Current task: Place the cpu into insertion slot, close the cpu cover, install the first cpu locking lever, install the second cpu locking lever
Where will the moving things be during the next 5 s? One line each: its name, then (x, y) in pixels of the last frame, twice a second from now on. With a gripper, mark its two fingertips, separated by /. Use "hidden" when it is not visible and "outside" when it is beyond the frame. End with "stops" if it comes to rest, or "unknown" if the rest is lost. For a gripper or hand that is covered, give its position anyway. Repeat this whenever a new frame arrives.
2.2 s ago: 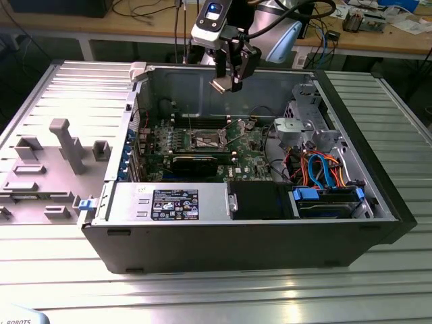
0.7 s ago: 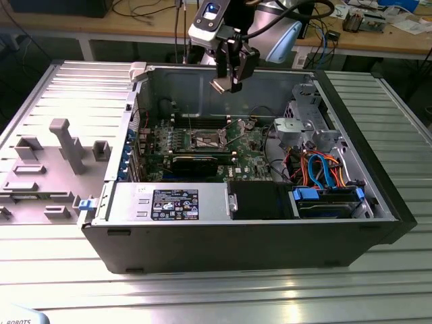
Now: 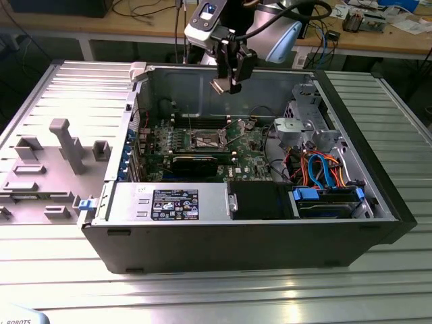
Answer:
silver CPU chip: (225, 84) (224, 87) (224, 89) (223, 91) (223, 92) (223, 92) (222, 93) (220, 94) (218, 95) (218, 96) (217, 98)
gripper: (233, 91)/(223, 79) (233, 93)/(222, 81) (231, 97)/(223, 85) (229, 100)/(223, 87) (229, 100)/(223, 87) (229, 100)/(223, 87) (228, 100)/(222, 87) (226, 101)/(220, 88) (224, 102)/(219, 89) (223, 103)/(218, 90) (222, 105)/(218, 92)

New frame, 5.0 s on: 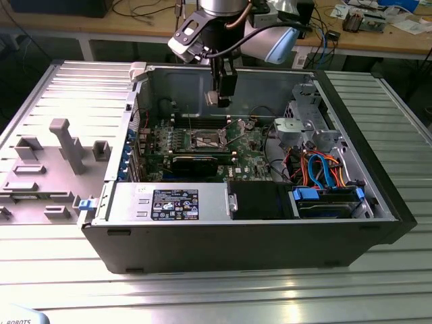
silver CPU chip: (217, 98) (216, 99) (216, 100) (216, 101) (216, 101) (215, 102) (214, 104) (213, 108) (212, 112) (212, 116) (211, 119)
gripper: (222, 105)/(218, 92) (221, 106)/(218, 93) (220, 108)/(218, 95) (220, 108)/(218, 95) (220, 108)/(218, 95) (219, 109)/(218, 96) (218, 112)/(216, 99) (217, 115)/(216, 102) (217, 120)/(215, 107) (215, 124)/(214, 111) (215, 126)/(213, 113)

